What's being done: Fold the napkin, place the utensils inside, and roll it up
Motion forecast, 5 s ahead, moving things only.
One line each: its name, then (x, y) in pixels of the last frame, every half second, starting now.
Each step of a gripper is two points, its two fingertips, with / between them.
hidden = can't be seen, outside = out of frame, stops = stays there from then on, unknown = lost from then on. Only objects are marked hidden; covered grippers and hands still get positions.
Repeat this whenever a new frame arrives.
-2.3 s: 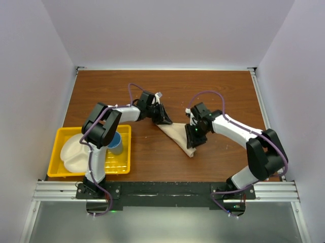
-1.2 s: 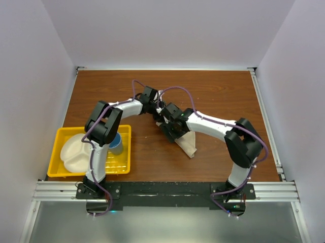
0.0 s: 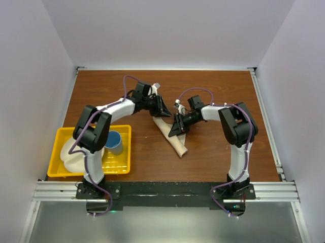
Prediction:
robot's left gripper: (169, 115)/(171, 115) (169, 122)/(170, 121) (169, 123)/(170, 123) (169, 123)/(170, 123) (167, 120)/(170, 118) (153, 110)/(157, 108) (153, 115)/(157, 112) (159, 115)/(162, 113) (165, 123)/(168, 121) stops
robot's right gripper: (169, 136)/(171, 137) (170, 136)/(172, 137) (176, 134)/(182, 134) (187, 149)/(190, 148) (174, 137)/(185, 131) (171, 140)/(178, 133) (175, 136)/(177, 134) (168, 136)/(170, 136) (170, 136)/(171, 136) (173, 136)/(180, 134) (181, 146)/(189, 143)

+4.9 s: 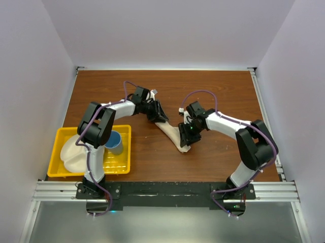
beige cloth napkin: (173, 135) (172, 135) (172, 134) (170, 133) (167, 130) (168, 130) (171, 131) (173, 132) stops
robot's left gripper: (165, 121)/(168, 119) (161, 117)/(165, 114) (148, 107)/(152, 104) (147, 110)/(151, 106) (148, 111)/(152, 108) (164, 118)/(167, 115) (166, 118)/(169, 116) (166, 118)/(169, 116) (161, 111)/(166, 109) (140, 101)/(145, 98) (140, 105)/(145, 103)
robot's right gripper: (181, 146)/(187, 145) (173, 135)/(184, 130) (165, 138)/(175, 129) (170, 135)/(174, 131) (165, 133)/(167, 132) (169, 131)/(170, 131) (172, 130)/(177, 131) (179, 143)/(186, 142) (174, 133)/(185, 128) (164, 134)/(174, 126) (173, 134)/(179, 128)

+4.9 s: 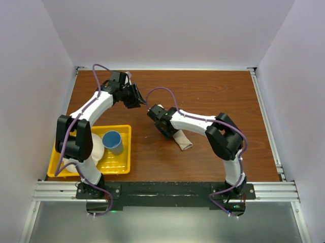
beige cloth napkin: (173, 130) (175, 125) (176, 124) (177, 127) stops
robot's left gripper: (140, 106)/(145, 103) (141, 105)/(146, 103) (158, 111)/(162, 108) (174, 116)/(177, 114) (175, 118)/(178, 116) (175, 118)/(177, 116) (174, 119)/(177, 117) (174, 119)/(176, 118) (174, 120)/(176, 118) (174, 119)/(176, 118) (175, 116)/(177, 114)
robot's right gripper: (172, 135)/(179, 128) (177, 129)/(178, 128) (175, 128)/(176, 128) (176, 129)/(177, 129) (176, 130)/(179, 132) (178, 131)/(185, 132) (179, 142)/(186, 142) (175, 129)/(177, 129) (176, 140)/(177, 140) (179, 145)/(179, 145) (176, 127)/(176, 127)

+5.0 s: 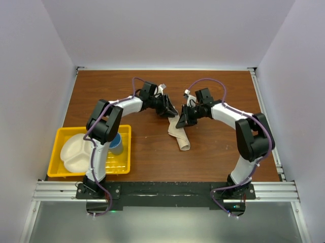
beige cloth napkin: (178, 129) (178, 129) (178, 128) (178, 128) (178, 128) (178, 128) (180, 128) (196, 128) (211, 129) (230, 142) (239, 150)
robot's left gripper: (175, 116)/(177, 114) (170, 110)/(173, 108) (167, 103)/(170, 100) (155, 104)/(159, 102) (150, 110)/(154, 108) (149, 111)/(153, 109) (149, 112)/(153, 110) (149, 113)/(153, 111) (149, 113)/(152, 111) (149, 113)/(153, 111) (152, 114)/(156, 112)
robot's right gripper: (176, 127)/(176, 127) (176, 133)/(177, 133) (174, 119)/(186, 120) (176, 124)/(191, 119) (173, 131)/(187, 124) (171, 131)/(185, 124) (173, 132)/(183, 126) (174, 130)/(182, 128) (207, 127)/(215, 130) (230, 140)/(237, 146) (238, 146)/(249, 156)

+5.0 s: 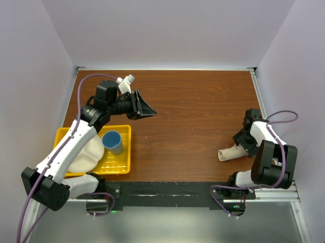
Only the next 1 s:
robot's right gripper: (238, 145)/(249, 157) (242, 136)/(256, 149) (215, 119)/(234, 124)

